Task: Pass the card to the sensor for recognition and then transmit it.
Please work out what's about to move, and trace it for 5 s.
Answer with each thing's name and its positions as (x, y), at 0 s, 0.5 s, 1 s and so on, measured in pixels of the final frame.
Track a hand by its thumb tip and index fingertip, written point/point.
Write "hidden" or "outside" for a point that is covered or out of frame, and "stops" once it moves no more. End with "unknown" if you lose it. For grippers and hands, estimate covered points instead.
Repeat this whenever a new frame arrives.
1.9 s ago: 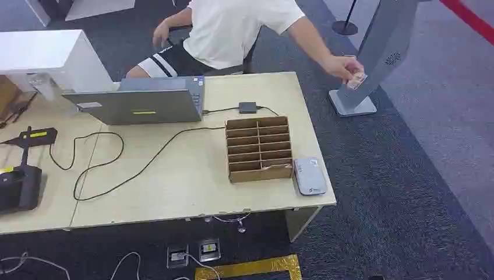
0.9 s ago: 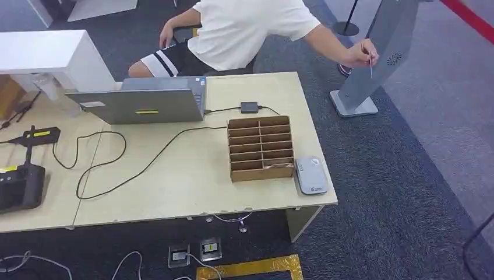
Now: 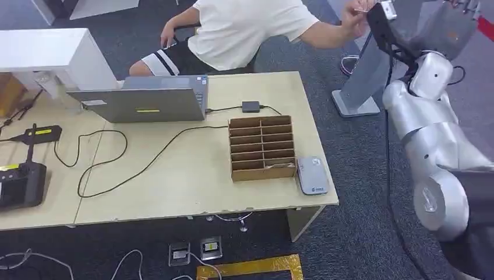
tan printed card: (362, 12) (338, 32) (305, 51) (286, 92) (287, 91) (293, 92) hidden hidden hidden hidden hidden
robot hand: (421, 8)/(446, 0) (343, 39)/(359, 9) (305, 76)/(316, 24) (290, 96)/(292, 46) (289, 93)/(289, 66) (291, 91)/(288, 84) (303, 111)/(298, 108) (334, 132)/(329, 130) (329, 153)/(325, 151) (317, 167)/(313, 164) (315, 166)/(311, 163)
human hand on the left: (170, 43)/(164, 46) (167, 43)/(161, 46) (166, 43)/(160, 46) (165, 43)/(159, 46) (165, 43)/(158, 46) (164, 43)/(157, 46) (163, 38)/(157, 42) (164, 36)/(159, 40) (172, 32)/(168, 37) (183, 28)/(178, 32) (184, 29)/(178, 33)
human hand on the right: (359, 15)/(364, 7) (334, 31)/(341, 26) (299, 44)/(308, 44) (277, 84)/(283, 84) (284, 87)/(280, 94) (239, 67)/(228, 64) (212, 60)/(204, 53) (207, 69)/(201, 67) (208, 71)/(202, 71) stops

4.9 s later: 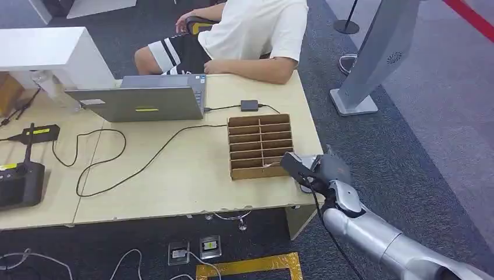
tan printed card: hidden hidden hidden hidden hidden hidden (279, 89) (262, 83) (251, 83) stops
robot hand: (315, 170)/(311, 168) (314, 147)/(310, 144) (313, 124)/(309, 120) (308, 108)/(304, 103) (298, 103)/(295, 97) (289, 97)/(286, 92) (284, 96)/(283, 78) (279, 106)/(280, 72) (271, 131)/(266, 91) (267, 158)/(256, 120) (274, 160)/(264, 124)
human hand on the left: (185, 29)/(180, 32) (178, 33)/(173, 37) (172, 37)/(166, 41) (169, 39)/(163, 43) (171, 38)/(166, 42) (174, 36)/(169, 41) (175, 36)/(171, 40) (168, 28)/(163, 32) (171, 34)/(164, 39) (180, 56)/(171, 63) (173, 63)/(164, 69)
human hand on the right: (211, 69)/(205, 70) (210, 69)/(204, 71) (210, 69)/(203, 72) (218, 72)/(214, 74) (241, 78)/(241, 81) (264, 84)/(268, 87) (275, 84)/(282, 88) (266, 79)/(266, 80) (237, 73)/(231, 73) (201, 67)/(195, 69) (199, 63)/(194, 67)

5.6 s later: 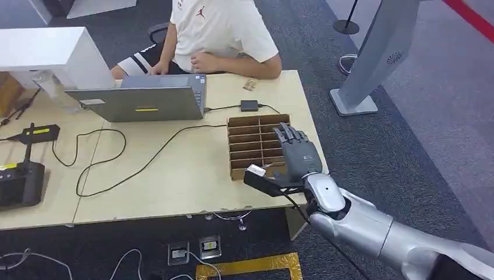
thin pale card: (277, 164) (277, 164) (277, 164) (277, 164) (279, 165) (281, 165) (298, 135) (304, 104) (289, 87) (280, 85) (279, 87)
robot hand: (282, 163)/(274, 128) (281, 167)/(276, 133) (280, 169)/(275, 136) (281, 169)/(279, 147) (283, 166)/(282, 154) (286, 164)/(284, 155) (302, 133)/(299, 125) (306, 101)/(303, 92) (291, 83)/(288, 71) (282, 80)/(279, 69) (282, 82)/(279, 71)
human hand on the left: (164, 73)/(154, 77) (167, 70)/(159, 73) (176, 67)/(169, 71) (179, 66)/(172, 70) (179, 66)/(172, 70) (180, 67)/(174, 71) (199, 63)/(193, 67) (210, 55)/(205, 59) stops
human hand on the right: (197, 58)/(192, 63) (200, 56)/(195, 61) (203, 58)/(198, 64) (203, 58)/(198, 63) (202, 57)/(197, 63) (215, 47)/(209, 51) (236, 45)/(230, 48) (267, 51)/(274, 62) (271, 61)/(282, 71) (267, 69)/(276, 72) (272, 73)/(281, 74)

